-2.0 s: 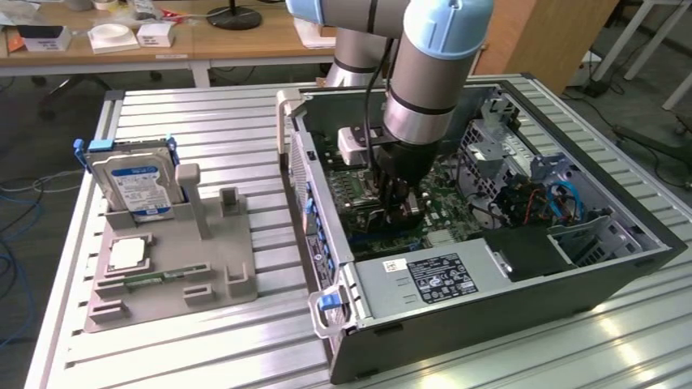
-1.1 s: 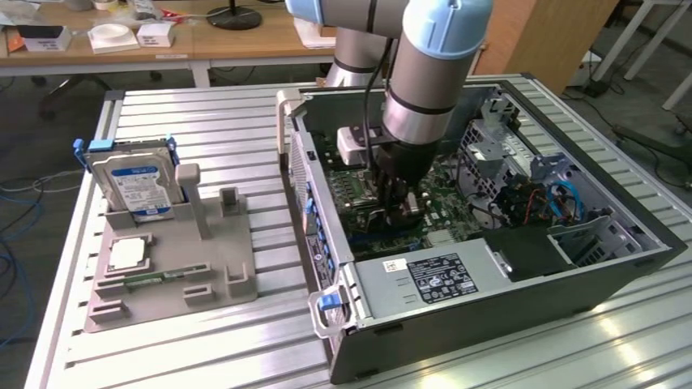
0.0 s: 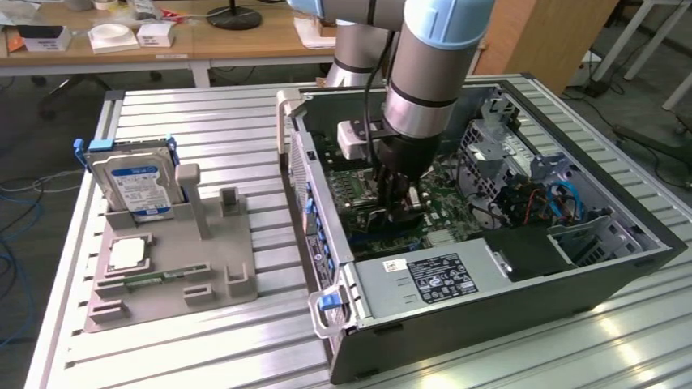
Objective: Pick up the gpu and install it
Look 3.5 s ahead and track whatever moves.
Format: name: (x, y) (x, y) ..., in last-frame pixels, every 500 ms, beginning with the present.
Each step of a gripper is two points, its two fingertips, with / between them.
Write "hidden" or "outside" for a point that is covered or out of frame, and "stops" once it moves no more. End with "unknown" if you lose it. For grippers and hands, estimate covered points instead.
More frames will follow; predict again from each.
gripper: (381, 213)/(388, 228) (382, 210)/(389, 225) (383, 207)/(389, 222) (383, 204)/(390, 220) (384, 201)/(391, 217) (385, 199)/(392, 215) (386, 203)/(390, 211) (388, 207)/(388, 207)

